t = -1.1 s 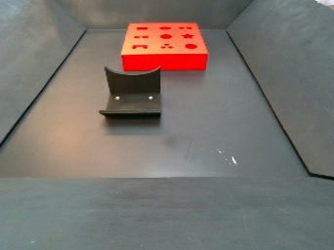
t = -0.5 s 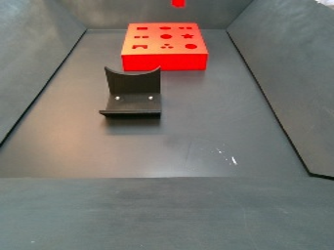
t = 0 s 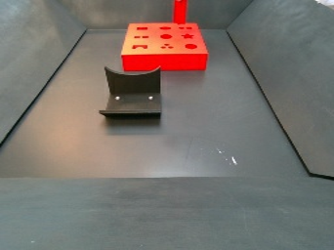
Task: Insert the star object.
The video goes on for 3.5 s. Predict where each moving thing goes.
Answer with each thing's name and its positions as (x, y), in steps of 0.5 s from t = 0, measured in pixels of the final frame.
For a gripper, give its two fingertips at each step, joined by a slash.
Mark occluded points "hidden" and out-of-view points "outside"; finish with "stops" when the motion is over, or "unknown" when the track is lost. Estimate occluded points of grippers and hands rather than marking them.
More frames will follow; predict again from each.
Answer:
red star peg: (181, 5) (188, 16) (189, 18) (189, 17) (190, 19) (189, 22) (185, 26) (182, 33)
robot gripper: (178, 1)/(185, 0) (185, 13)/(193, 10) (186, 13)/(194, 11) (185, 13)/(195, 12) (185, 16)/(196, 16) (184, 22)/(195, 22) (180, 26)/(191, 26) (177, 33)/(188, 33)

